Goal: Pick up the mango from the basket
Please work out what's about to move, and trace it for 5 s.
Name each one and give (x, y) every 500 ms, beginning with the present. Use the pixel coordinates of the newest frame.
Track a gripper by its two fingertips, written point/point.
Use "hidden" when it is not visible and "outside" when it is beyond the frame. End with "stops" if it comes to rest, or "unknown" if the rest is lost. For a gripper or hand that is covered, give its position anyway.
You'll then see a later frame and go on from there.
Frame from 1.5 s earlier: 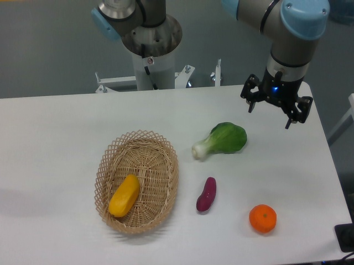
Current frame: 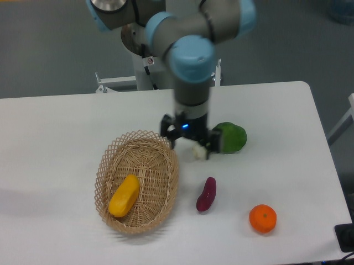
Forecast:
yellow mango: (124, 195) (124, 195) (124, 195) (124, 195) (124, 195) (123, 196) (146, 188) (188, 174) (230, 159) (270, 136) (289, 123)
gripper: (207, 155)/(175, 145) (158, 174)/(128, 165) (139, 188)/(112, 176) (137, 194)/(111, 182) (134, 198)/(109, 185) (133, 200)/(116, 192) (132, 201)/(116, 193) (163, 195)/(145, 188) (237, 164)/(217, 158) (286, 137)/(266, 129) (303, 124)/(282, 117)

